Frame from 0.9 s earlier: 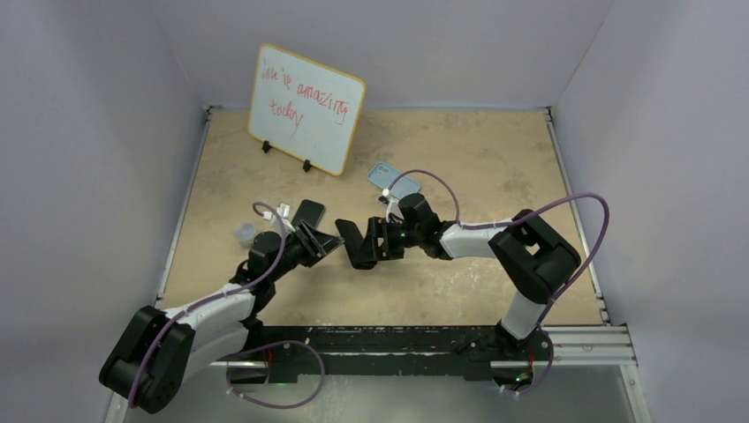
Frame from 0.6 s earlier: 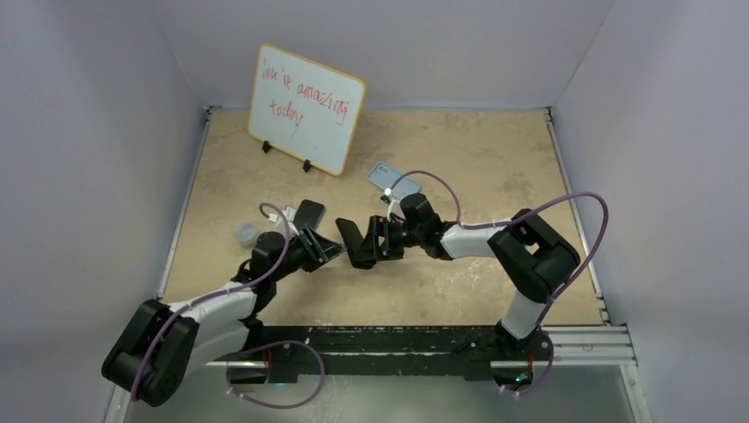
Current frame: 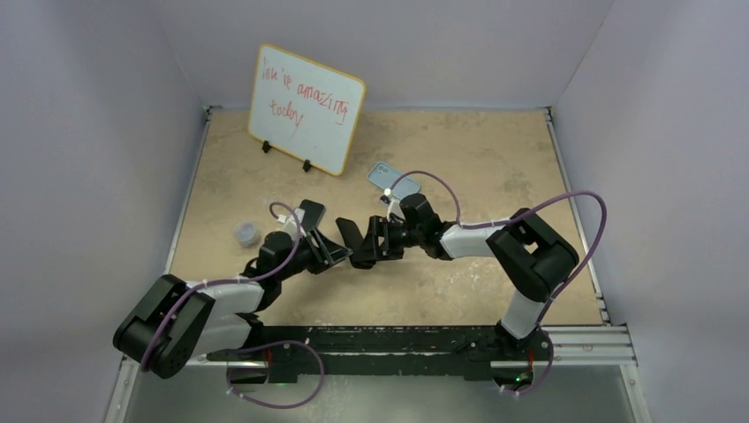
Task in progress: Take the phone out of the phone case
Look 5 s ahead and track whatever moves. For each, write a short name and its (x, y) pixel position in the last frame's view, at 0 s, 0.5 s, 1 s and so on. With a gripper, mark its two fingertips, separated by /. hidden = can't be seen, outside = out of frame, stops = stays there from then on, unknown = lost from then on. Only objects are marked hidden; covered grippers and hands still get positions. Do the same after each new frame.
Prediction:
black phone: (355, 242) (355, 242) (355, 242) (353, 242) (358, 246) (373, 242) (372, 243) (370, 242) (368, 242) (365, 241) (360, 231)
robot's left gripper: (345, 255)/(351, 251) (348, 255)/(352, 253) (346, 256)/(348, 255) (343, 258)/(345, 256) (334, 259)/(335, 259) (339, 252)/(340, 252) (341, 246)/(349, 242) (355, 253)/(364, 244) (362, 248)/(368, 237) (365, 246)/(367, 242) (363, 235)/(364, 233)
robot's right gripper: (355, 257)/(370, 258) (355, 257)/(370, 258) (355, 257)/(370, 258) (359, 253)/(374, 254) (365, 253)/(379, 252) (377, 245)/(393, 240) (381, 250)/(397, 244) (379, 249)/(395, 243) (377, 251)/(392, 244) (372, 256)/(388, 249) (370, 254)/(387, 245)

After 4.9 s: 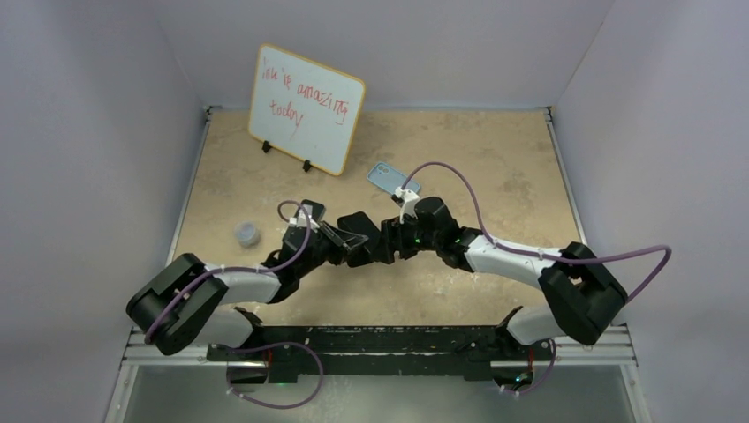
black phone: (365, 235) (324, 212) (315, 235) (324, 252) (329, 261) stops
black phone case: (356, 240) (356, 240) (356, 240) (356, 240) (356, 240) (356, 240) (356, 240) (358, 239) (406, 230) (431, 227) (431, 227)
robot's left gripper: (364, 238)/(365, 236) (320, 211)/(321, 210) (314, 242)/(316, 241) (321, 260)/(323, 259) (318, 267)/(325, 264) (294, 255)/(311, 248) (252, 218)/(276, 212) (242, 218)/(269, 214) (238, 219)/(266, 214) (236, 218)/(264, 214) (216, 207)/(249, 202)
robot's right gripper: (371, 255)/(388, 247) (372, 251)/(391, 241) (378, 250)/(398, 239) (378, 250)/(398, 239) (378, 251)/(398, 240) (375, 256)/(396, 245) (365, 246)/(377, 240) (373, 245)/(374, 245) (430, 231)/(430, 231) (440, 228)/(461, 223) (455, 198)/(493, 200)

